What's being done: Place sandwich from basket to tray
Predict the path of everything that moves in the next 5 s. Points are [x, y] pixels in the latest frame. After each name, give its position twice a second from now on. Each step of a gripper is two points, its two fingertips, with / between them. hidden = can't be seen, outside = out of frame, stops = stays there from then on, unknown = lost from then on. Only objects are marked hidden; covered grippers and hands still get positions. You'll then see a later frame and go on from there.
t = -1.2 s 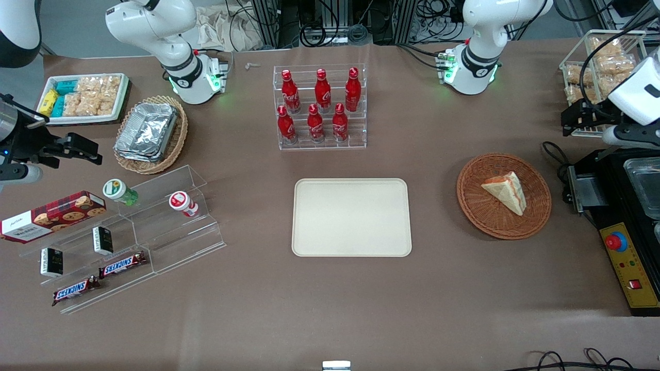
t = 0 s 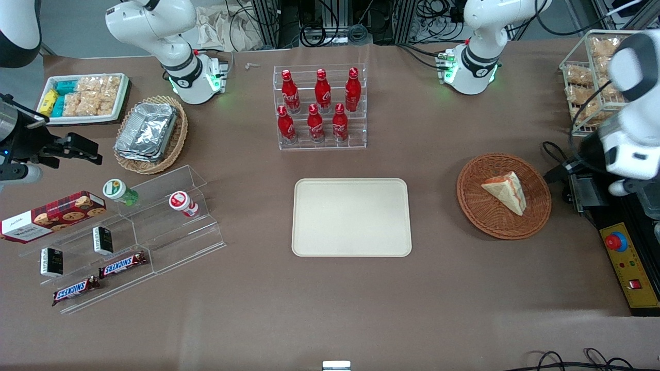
triangular sandwich: [505, 193] [505, 193] [505, 193] [505, 193] [506, 194] [516, 192] [529, 178] [477, 191] [426, 203] [403, 218] [396, 221]
gripper: [549, 181]/[576, 165] [516, 193]/[534, 172] [505, 195]/[521, 174] [501, 196]/[516, 176] [502, 195]/[509, 184] [511, 192]/[515, 186] [551, 155]/[556, 150] [496, 136]/[504, 134] [417, 182]/[424, 182] [399, 210]/[405, 210] [390, 211]/[399, 211]

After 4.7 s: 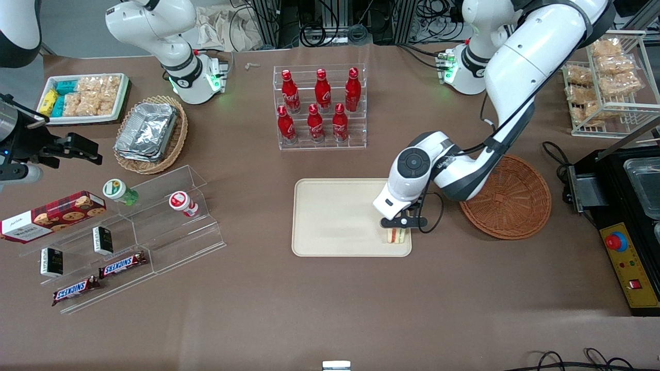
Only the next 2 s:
gripper: [393, 211]/[399, 211] [386, 211]/[404, 211] [400, 224]/[431, 219] [459, 203]/[495, 194] [526, 181]/[567, 179]

